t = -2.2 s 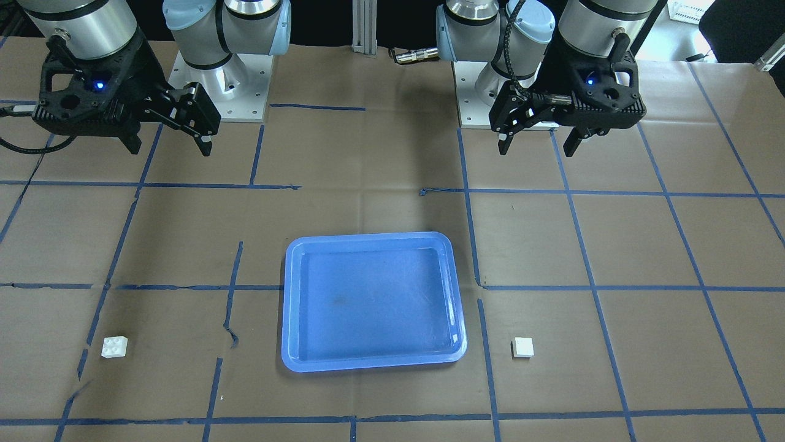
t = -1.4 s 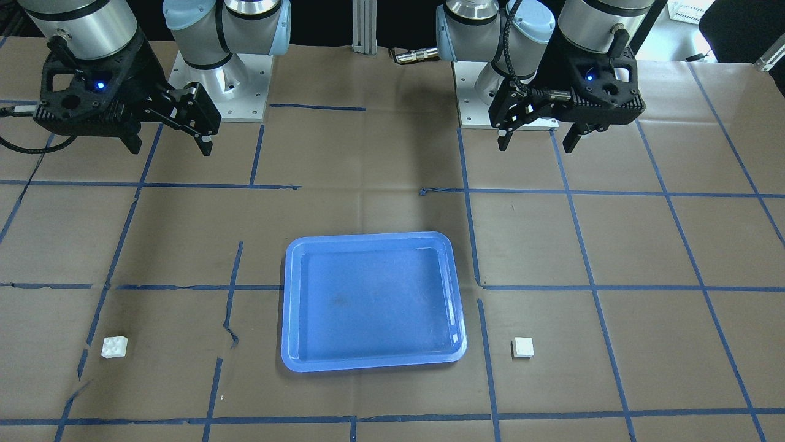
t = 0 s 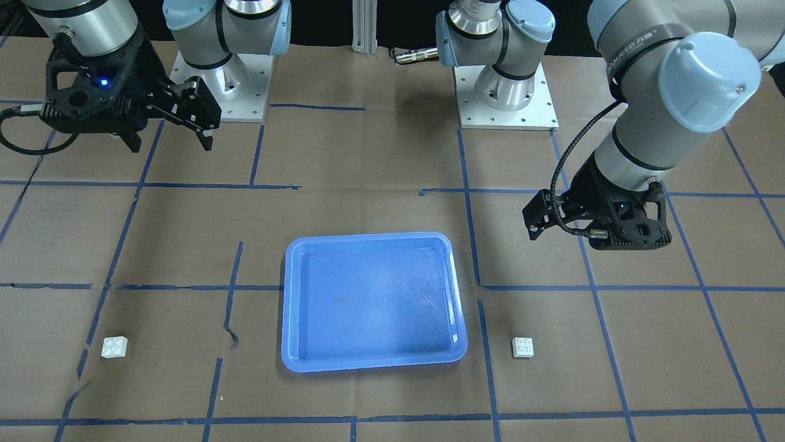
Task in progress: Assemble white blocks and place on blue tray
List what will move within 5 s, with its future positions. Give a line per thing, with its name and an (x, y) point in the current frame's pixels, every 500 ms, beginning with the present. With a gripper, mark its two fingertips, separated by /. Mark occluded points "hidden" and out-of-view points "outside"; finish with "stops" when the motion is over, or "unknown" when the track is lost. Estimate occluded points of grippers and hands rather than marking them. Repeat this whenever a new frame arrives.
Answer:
small white block: (522, 347) (522, 347) (522, 347) (522, 347) (503, 343) (482, 338) (441, 319) (384, 289) (377, 285) stops
robot's left gripper: (585, 233)/(532, 234) (581, 303)/(531, 301) (561, 342)/(515, 340) (548, 346)/(506, 342) (538, 349)/(515, 346) (519, 347)/(502, 340) (438, 324)/(428, 309) (381, 296)/(379, 280) (378, 286)/(378, 270) (380, 287)/(379, 272) (379, 293)/(377, 278)
robot's right gripper: (207, 147)/(142, 149) (201, 148)/(137, 170) (154, 172)/(106, 219) (69, 217)/(43, 273) (41, 279)/(22, 337) (72, 319)/(56, 373) (102, 329)/(90, 378) (119, 322)/(110, 369) (122, 329)/(117, 361) (120, 336)/(116, 357) (112, 339)/(108, 358)

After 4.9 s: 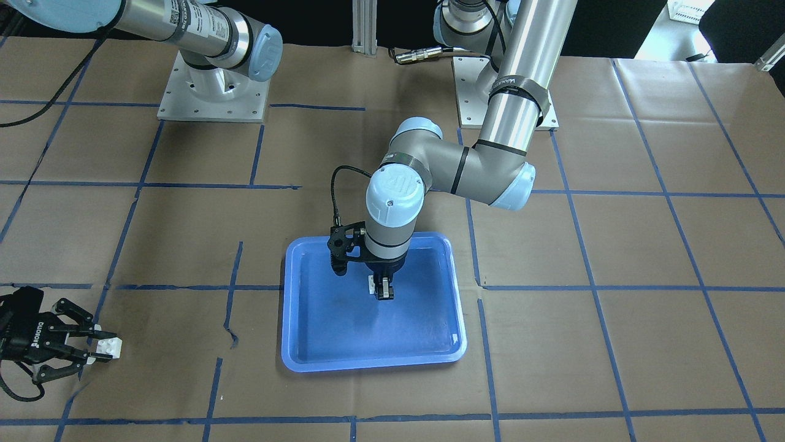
small white block: (109, 349) (95, 340) (141, 322) (188, 303) (246, 289) (313, 289) (329, 292) (346, 296) (354, 295) (356, 292) (358, 288)
robot's left gripper: (379, 292)/(378, 277) (379, 298)/(377, 274) (402, 290)/(395, 248) (445, 214)/(432, 168) (483, 174)/(458, 129) (521, 146)/(474, 116) (548, 134)/(488, 131) (560, 139)/(499, 140) stops
robot's right gripper: (114, 339)/(110, 357) (101, 331)/(96, 351) (125, 297)/(120, 316) (181, 277)/(176, 296) (252, 282)/(249, 299) (331, 277)/(328, 294) (358, 287)/(356, 303) (359, 290)/(357, 306) (359, 288)/(357, 304) (362, 283)/(360, 299) (364, 280)/(362, 296)

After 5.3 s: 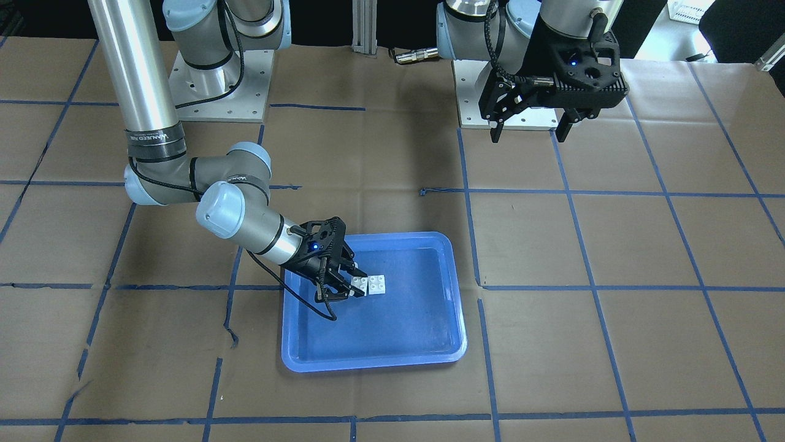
robot's right gripper: (365, 278)/(362, 294) (368, 274)/(367, 290) (369, 274)/(367, 289) (370, 274)/(368, 289) (370, 274)/(368, 290) (370, 275)/(368, 290) (370, 273)/(368, 291) (370, 271)/(366, 295) (364, 267)/(352, 310) (325, 253)/(304, 299) (242, 233)/(197, 274)

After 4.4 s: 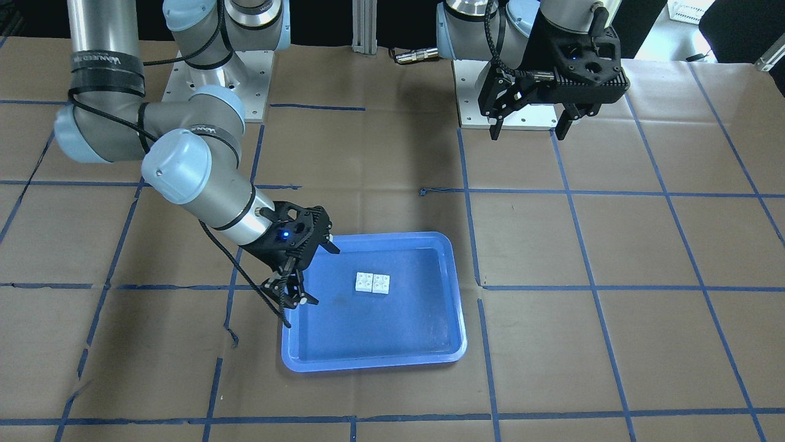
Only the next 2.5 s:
robot's right gripper: (336, 255)/(316, 301) (254, 239)/(214, 282) (213, 204)/(151, 221) (212, 165)/(150, 164) (199, 154)/(136, 148) (210, 154)/(147, 148)

